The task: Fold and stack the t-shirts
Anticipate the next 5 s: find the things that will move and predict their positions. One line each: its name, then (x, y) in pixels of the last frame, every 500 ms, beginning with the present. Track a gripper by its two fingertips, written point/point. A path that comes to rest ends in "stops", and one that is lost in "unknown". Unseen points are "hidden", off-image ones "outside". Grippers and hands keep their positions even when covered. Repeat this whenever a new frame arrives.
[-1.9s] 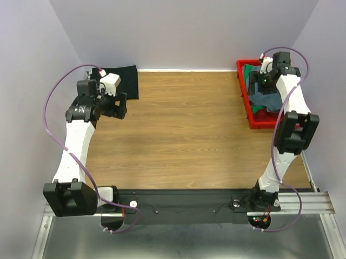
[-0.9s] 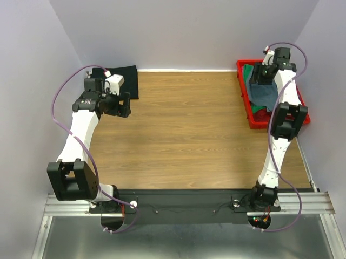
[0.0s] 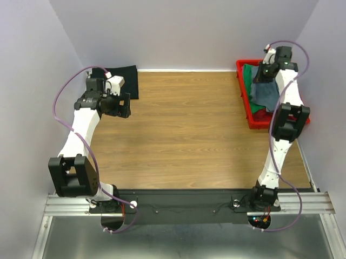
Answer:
blue-gray t-shirt: (266, 90) (275, 80) (251, 64) (224, 87) (196, 116) (181, 129) (185, 112) (189, 95) (179, 114) (169, 141) (168, 141)
left gripper: (127, 117)/(129, 94) (126, 107)/(126, 83) (124, 101)/(118, 75) (129, 106)/(128, 88) (136, 112)/(141, 104) (145, 115)/(152, 112) (141, 102)/(146, 99) (137, 88)/(140, 86) (132, 111)/(137, 109) (130, 129)/(138, 126) (152, 118)/(159, 118)
right gripper: (254, 82)/(256, 79) (278, 44)/(279, 41) outside outside outside (202, 115)/(210, 115) (205, 101)/(211, 103) (208, 88)/(211, 90) (209, 110)/(215, 111) (208, 131)/(216, 130) (200, 132)/(209, 129)

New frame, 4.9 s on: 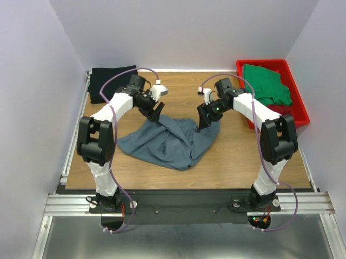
blue-gray t-shirt: (169, 141) (165, 131) (163, 124) (168, 127) (174, 131) (175, 132) (174, 131) (174, 130) (176, 101) (177, 85) (181, 104)
left gripper: (151, 120)/(158, 120) (140, 105)/(145, 105) (129, 95)/(132, 95) (129, 103)/(134, 103) (130, 111)/(135, 111) (133, 116)/(140, 116) (137, 118)/(142, 118) (138, 112)/(141, 112) (123, 69)/(125, 67) (115, 65)/(117, 62) (123, 101)/(125, 98)
right gripper: (200, 129)/(209, 126) (207, 129)/(213, 128) (212, 127)/(216, 127) (203, 126)/(209, 125) (194, 125)/(202, 122) (193, 130)/(199, 128) (198, 130)/(201, 129) (205, 120)/(208, 120) (227, 79)/(229, 81) (245, 61)/(246, 64) (242, 87)/(244, 90)

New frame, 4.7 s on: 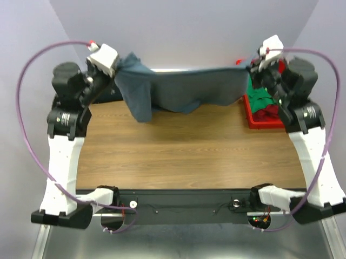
blue-gray t-shirt: (176, 88) (184, 113) (187, 128) (187, 133) stops
left gripper: (114, 74)/(116, 71) (127, 114)/(130, 112) (134, 150)/(146, 141) (130, 145)/(142, 140) (128, 137)/(137, 134) (128, 137)/(137, 134) (128, 137)/(137, 134) (129, 137)/(137, 134) (135, 142)/(143, 141) (140, 141)/(146, 140) (143, 135)/(146, 135)
right gripper: (248, 67)/(250, 70) (238, 96)/(240, 99) (225, 131)/(236, 142) (222, 142)/(236, 155) (213, 143)/(225, 157) (205, 142)/(216, 158) (205, 141)/(216, 157) (216, 152)/(219, 154) (219, 150)/(221, 151) (221, 148)/(224, 149) (224, 146)/(227, 146)

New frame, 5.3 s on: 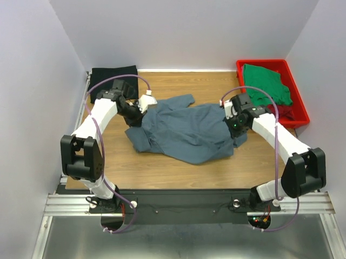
blue-gray t-shirt: (185, 129) (185, 126) (185, 127) (185, 127) (185, 127) (185, 127) (185, 127) (185, 127) (185, 127) (185, 126) (182, 115)
left gripper: (136, 126)/(139, 126) (133, 126)/(138, 126) (134, 131)/(140, 131) (134, 130)/(141, 132) (133, 130)/(138, 131) (126, 133)/(132, 135) (128, 136)/(134, 138) (133, 138)/(138, 140) (133, 136)/(137, 137) (133, 127)/(135, 128) (117, 91)/(119, 89)
right gripper: (232, 137)/(235, 138) (236, 132)/(239, 132) (235, 134)/(238, 135) (234, 136)/(237, 136) (234, 136)/(237, 136) (234, 136)/(237, 137) (234, 136)/(237, 137) (234, 136)/(237, 137) (234, 136)/(237, 136) (238, 132)/(241, 133) (256, 105)/(258, 107)

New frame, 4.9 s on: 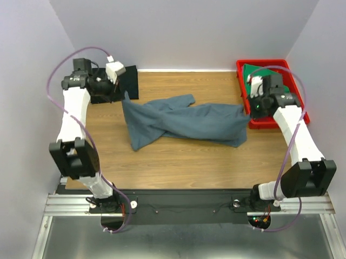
blue-gray t-shirt: (182, 121) (181, 90) (173, 113) (197, 151) (184, 167) (180, 162) (180, 146) (182, 149) (184, 153) (186, 154) (186, 155)
left gripper: (122, 99)/(124, 97) (95, 63)/(98, 60) (25, 88)/(29, 86) (60, 66)/(64, 65) (108, 112)/(110, 109) (110, 100)/(112, 98) (109, 97)/(111, 95) (120, 115)/(122, 112) (128, 137)/(130, 134) (131, 148)/(134, 145) (134, 155)/(137, 153)
right gripper: (250, 116)/(253, 118) (277, 63)/(279, 67) outside (295, 50)/(297, 54) (242, 102)/(244, 104) (232, 94)/(235, 97) (232, 87)/(234, 90) (234, 90)/(236, 92) (236, 91)/(238, 94) (238, 95)/(240, 98) (239, 100)/(242, 102)

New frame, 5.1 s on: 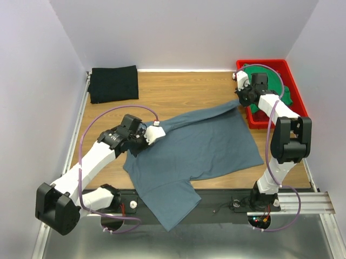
blue-gray t-shirt: (187, 155) (187, 155) (187, 155) (184, 154) (177, 150) (173, 146) stops
left gripper: (134, 156)/(137, 154) (135, 163)/(155, 153) (124, 135)/(131, 131) (116, 131)/(121, 133) (111, 120)/(114, 122) (108, 109)/(115, 110) (123, 115)/(131, 116) (127, 125)/(134, 127) (120, 131)/(126, 132) stops
right gripper: (239, 101)/(242, 103) (231, 97)/(240, 112) (229, 91)/(236, 106) (221, 103)/(228, 116) (221, 102)/(227, 116) (220, 96)/(224, 111) (211, 96)/(217, 102) (184, 104)/(192, 103) (150, 113)/(159, 112) (147, 113)/(156, 112) (146, 114)/(155, 113)

